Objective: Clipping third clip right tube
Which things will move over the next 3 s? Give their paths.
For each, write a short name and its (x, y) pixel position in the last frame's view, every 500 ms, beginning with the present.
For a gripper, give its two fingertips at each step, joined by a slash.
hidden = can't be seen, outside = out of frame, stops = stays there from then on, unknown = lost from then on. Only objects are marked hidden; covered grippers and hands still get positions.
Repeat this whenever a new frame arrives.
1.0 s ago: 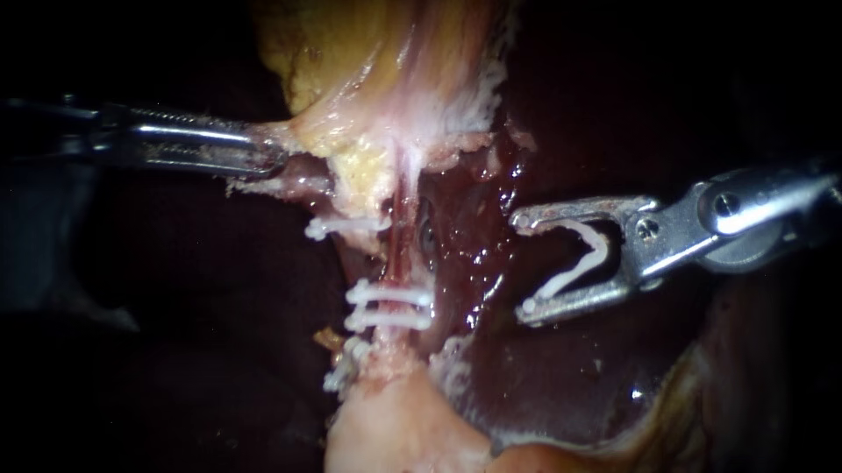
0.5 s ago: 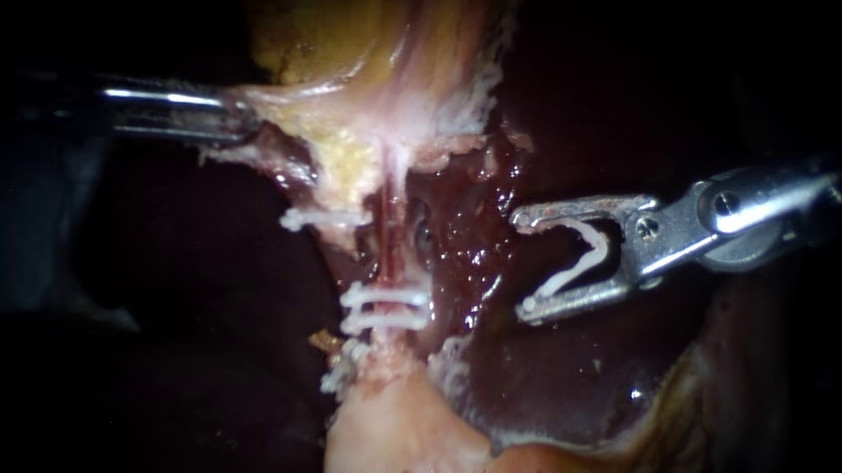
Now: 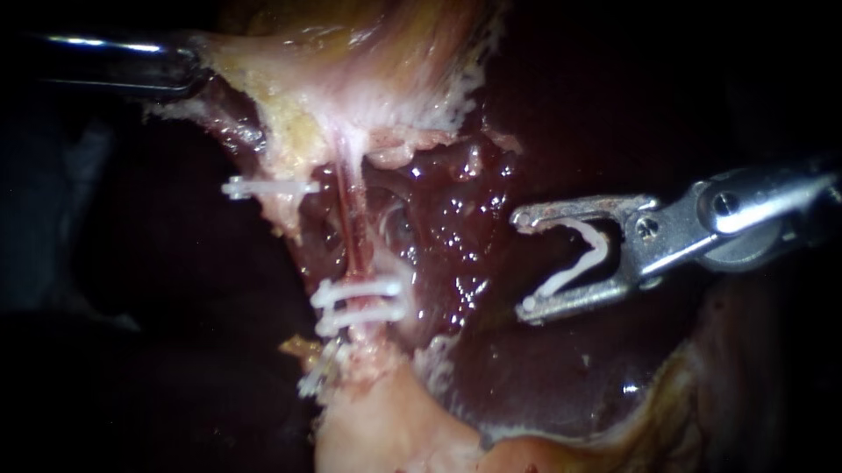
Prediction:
white surgical clip: (574, 259) (524, 251) (468, 247) (411, 242) (355, 238) (345, 236) (339, 221)
right gripper: (514, 219)/(520, 313) (468, 212)/(466, 304) (413, 212)/(409, 296) (357, 212)/(353, 288) (301, 212)/(296, 280) (275, 213)/(278, 279) (271, 213)/(272, 252)

